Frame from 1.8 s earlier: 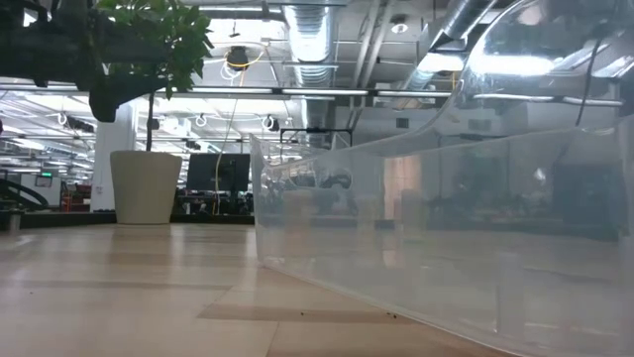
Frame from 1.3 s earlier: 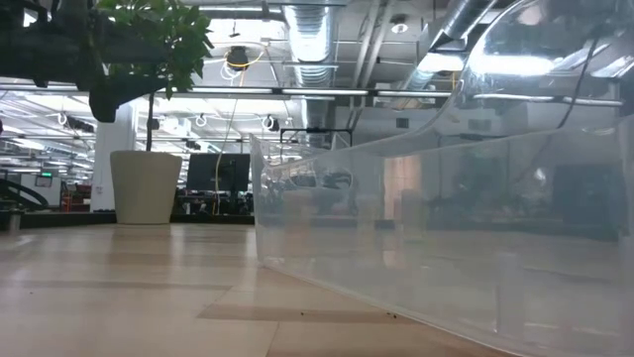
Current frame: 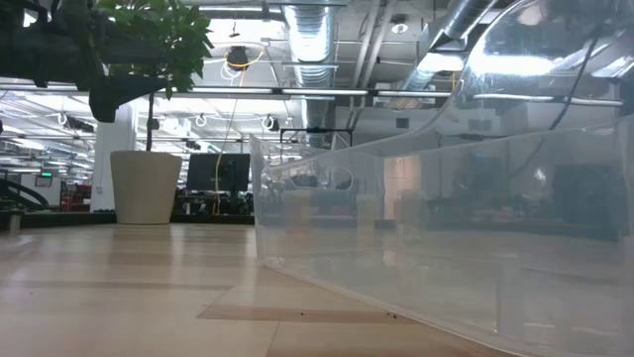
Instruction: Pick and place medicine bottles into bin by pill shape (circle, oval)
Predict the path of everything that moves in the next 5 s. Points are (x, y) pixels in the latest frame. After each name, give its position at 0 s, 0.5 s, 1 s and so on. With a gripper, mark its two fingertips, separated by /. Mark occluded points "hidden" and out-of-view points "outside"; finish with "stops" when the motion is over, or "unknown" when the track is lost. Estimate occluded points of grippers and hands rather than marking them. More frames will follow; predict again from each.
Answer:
robot's right gripper: outside outside outside outside outside (450, 47)/(459, 55) (313, 83)/(317, 94) (279, 150)/(294, 154) (279, 175)/(296, 176) (282, 187)/(300, 188) (284, 196)/(302, 195)

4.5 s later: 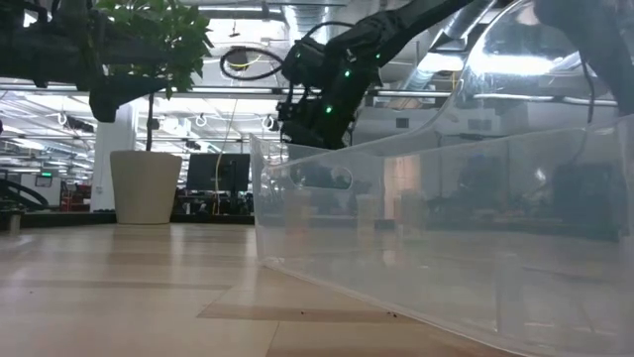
orange pill bottle: (298, 211) (298, 211) (298, 211) (299, 210) (316, 178) (488, 70) (591, 6) hidden hidden hidden hidden
robot's right gripper: (282, 187)/(300, 188) (284, 196)/(302, 195) (289, 196)/(303, 195) (290, 196)/(300, 195) (307, 163)/(314, 164) (430, 10)/(430, 33) outside outside outside outside outside

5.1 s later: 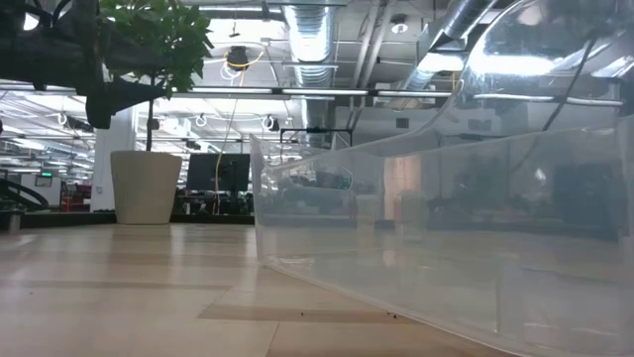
green pill bottle: (413, 215) (413, 215) (413, 215) (413, 215) (413, 215) (413, 215) (413, 215) (413, 215) (413, 215) (416, 216) (428, 220)
robot's right gripper: outside outside outside outside outside outside (589, 4)/(577, 41) (438, 93)/(447, 99) (406, 135)/(414, 145) (396, 181)/(403, 185) (400, 188)/(406, 190)

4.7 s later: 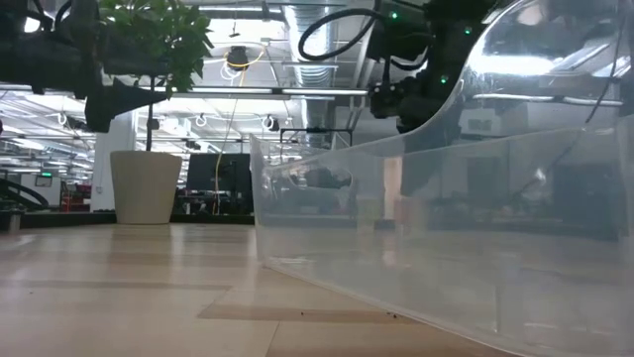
green pill bottle: (417, 216) (436, 223) (455, 229) (470, 234) (470, 234) (469, 234) (469, 234) (469, 234) (468, 224) (467, 211) (424, 115)
robot's right gripper: (398, 192)/(404, 193) (410, 177)/(416, 181) (494, 197)/(477, 193) (478, 221)/(455, 212) (480, 221)/(455, 215) (483, 231)/(457, 223) (486, 238)/(459, 230) (480, 236)/(461, 230) (476, 234)/(467, 231) (468, 206)/(458, 200) (428, 120)/(417, 109)

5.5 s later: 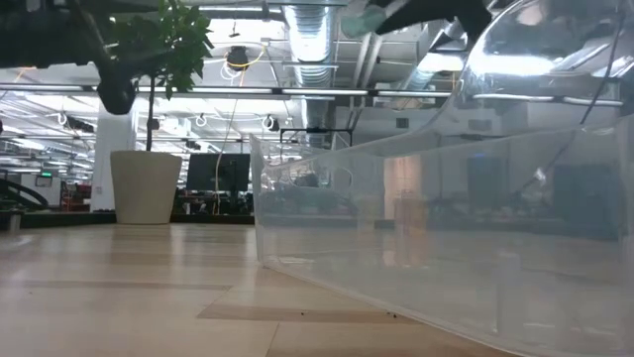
green pill bottle: (364, 22) (352, 25) (342, 9) (337, 3) (335, 1) (335, 1) (334, 1) (331, 2) (330, 29) (326, 33) (323, 37)
robot's left gripper: (173, 52)/(162, 14) (217, 43)/(208, 1) (292, 13)/outside (314, 22)/outside (341, 14)/outside (342, 12)/outside (340, 11)/outside (339, 8)/outside (335, 48)/(331, 31) (327, 56)/(320, 40) (322, 63)/(314, 46)
robot's right gripper: (371, 37)/(363, 21) (358, 38)/(351, 22) (346, 21)/(340, 3) (345, 19)/(338, 1) (343, 18)/(337, 0) (343, 18)/(337, 0) (344, 18)/(337, 1) (353, 22)/(349, 4) outside outside (339, 27)/(311, 18)

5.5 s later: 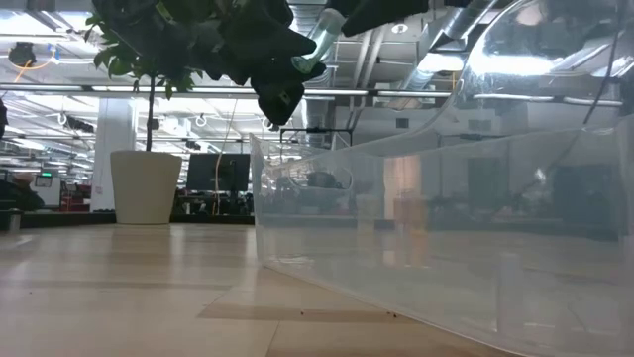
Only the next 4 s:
green pill bottle: (319, 42) (317, 44) (315, 45) (317, 45) (333, 38) (372, 37) (368, 115) (379, 186) (377, 188)
robot's left gripper: (320, 66)/(312, 50) (319, 69)/(311, 53) (318, 70)/(311, 54) (318, 69)/(309, 52) (315, 106)/(295, 67) (290, 28)/outside outside outside outside
robot's right gripper: (338, 35)/(316, 27) (333, 36)/(316, 30) (332, 30)/(317, 25) (332, 30)/(318, 25) (348, 23)/(334, 21) outside (381, 90)/(360, 88) (392, 154)/(369, 151) (390, 158)/(369, 154)

